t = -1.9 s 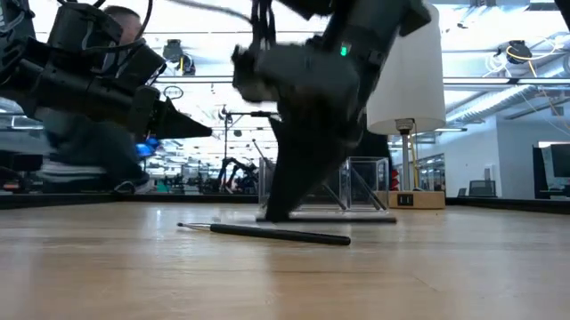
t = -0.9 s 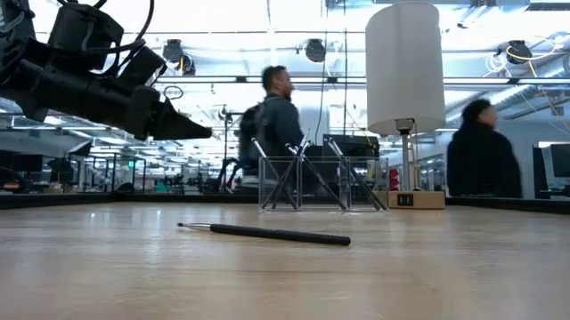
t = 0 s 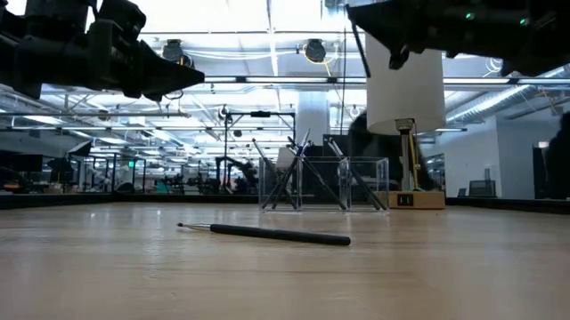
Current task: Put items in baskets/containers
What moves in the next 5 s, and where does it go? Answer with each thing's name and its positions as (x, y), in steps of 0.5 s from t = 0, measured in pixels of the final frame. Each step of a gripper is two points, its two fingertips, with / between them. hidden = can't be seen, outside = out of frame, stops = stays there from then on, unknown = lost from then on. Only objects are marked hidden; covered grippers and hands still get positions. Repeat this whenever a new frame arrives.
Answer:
black makeup brush: (357, 38) (343, 74) (354, 101) (354, 125) (354, 149) (355, 163) (366, 165) (370, 166) (364, 169) (359, 173) (356, 174)
robot's left gripper: (206, 78)/(205, 77) (206, 78)/(205, 78) (205, 81)/(205, 81) (206, 79)/(205, 78) (206, 78)/(205, 77) (206, 78)/(205, 77) (185, 61)/(185, 60) (145, 38)/(144, 37) (142, 44)/(141, 43) (134, 35)/(133, 34) (123, 28)/(122, 28)
robot's right gripper: (347, 22)/(346, 22) (331, 65)/(330, 65) (340, 92)/(340, 92) (339, 111)/(339, 111) (338, 133)/(338, 133) (338, 158)/(338, 158) (353, 152)/(353, 152) (354, 150)/(354, 150) (356, 163)/(357, 163) (355, 127)/(356, 135) (405, 56)/(403, 57)

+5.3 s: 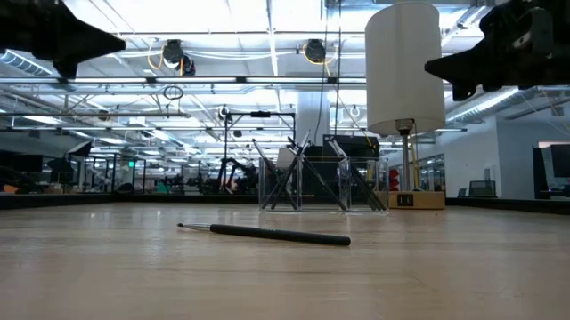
black makeup brush: (265, 234) (265, 234) (265, 234) (265, 234) (265, 234) (265, 234) (265, 234) (265, 234) (264, 234) (257, 236) (249, 237)
robot's left gripper: (127, 42)/(126, 41) (132, 70)/(132, 69) (152, 86)/(152, 85) (208, 76)/(208, 75) (254, 133)/(246, 129) (270, 163)/(247, 163) (279, 168)/(254, 167) (269, 179)/(234, 183) (259, 226)/(219, 237) (240, 234)/(225, 237) (233, 236)/(227, 237)
robot's right gripper: (418, 73)/(418, 73) (423, 87)/(423, 87) (423, 73)/(422, 74) (423, 62)/(423, 62) (425, 45)/(425, 45) stops

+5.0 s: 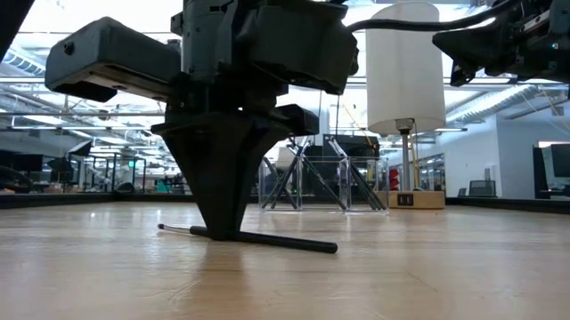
black makeup brush: (249, 237) (253, 236) (271, 228) (290, 226) (291, 226) (280, 227) (253, 231) (226, 228) (216, 227) stops
robot's left gripper: (233, 236)/(227, 237) (221, 235)/(219, 235) (234, 176)/(234, 176) (308, 170)/(309, 170) (342, 218)/(344, 218) (305, 234)/(306, 234) (236, 239)/(236, 240) (193, 238)/(193, 239) (169, 234)/(169, 235) (127, 225)/(126, 226) (134, 172)/(133, 172)
robot's right gripper: (427, 48)/(427, 48) (427, 47)/(427, 47) (428, 43)/(428, 43) (427, 43)/(427, 43) (429, 41)/(429, 41) (430, 39)/(430, 39) (430, 40)/(430, 40) (430, 37)/(430, 37) (429, 44)/(429, 44) stops

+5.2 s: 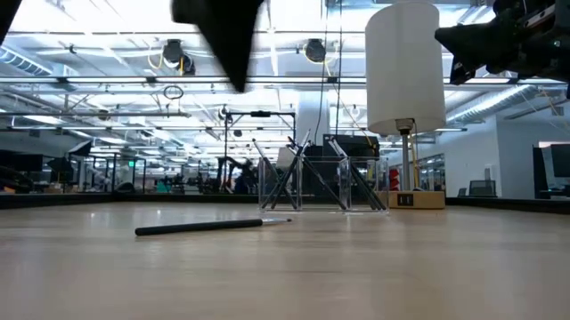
robot's left gripper: (216, 104)/(216, 103) (262, 138)/(274, 139) (231, 175)/(251, 181) (209, 172)/(217, 181) (246, 130)/(250, 114) (247, 183)/(273, 171) (236, 210)/(259, 207) (233, 228)/(253, 230) (230, 245)/(232, 246) (215, 248)/(216, 248) (214, 248)/(215, 248)
robot's right gripper: (429, 44)/(429, 44) (428, 47)/(428, 47) (428, 51)/(428, 51) (427, 59)/(427, 59) stops

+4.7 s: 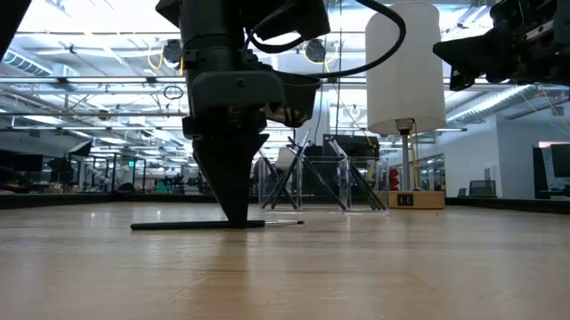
black makeup brush: (216, 225) (212, 225) (195, 224) (195, 225) (195, 225) (195, 225) (196, 224) (197, 223) (202, 223) (209, 222) (211, 222)
robot's left gripper: (215, 248)/(215, 249) (219, 236)/(220, 236) (219, 210)/(219, 210) (236, 197)/(239, 195) (240, 194)/(248, 193) (208, 243)/(210, 250) (215, 253)/(215, 258) (224, 255)/(224, 256) (236, 235)/(236, 236) (248, 222)/(248, 222) (249, 220)/(249, 221)

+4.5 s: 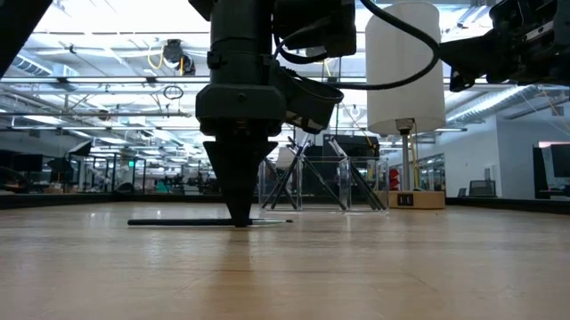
black makeup brush: (209, 222) (211, 222) (213, 222) (240, 206) (299, 137) (355, 59) hidden hidden (286, 18) (285, 59) (284, 99)
robot's left gripper: (248, 222)/(248, 222) (249, 220)/(249, 221) (249, 219)/(249, 220) (254, 212)/(254, 213) (319, 144)/(320, 144) (373, 60)/(374, 59) outside outside (283, 1)/outside (252, 40)/(252, 39) (267, 82)/(268, 80)
robot's right gripper: (427, 58)/(427, 58) (427, 58)/(427, 58) (427, 58)/(427, 58) (427, 57)/(427, 57) (427, 57)/(427, 57) (429, 50)/(429, 50) (435, 41)/(435, 41) (434, 46)/(434, 46) (434, 44)/(434, 44) (434, 41)/(434, 41) (424, 49)/(424, 49)

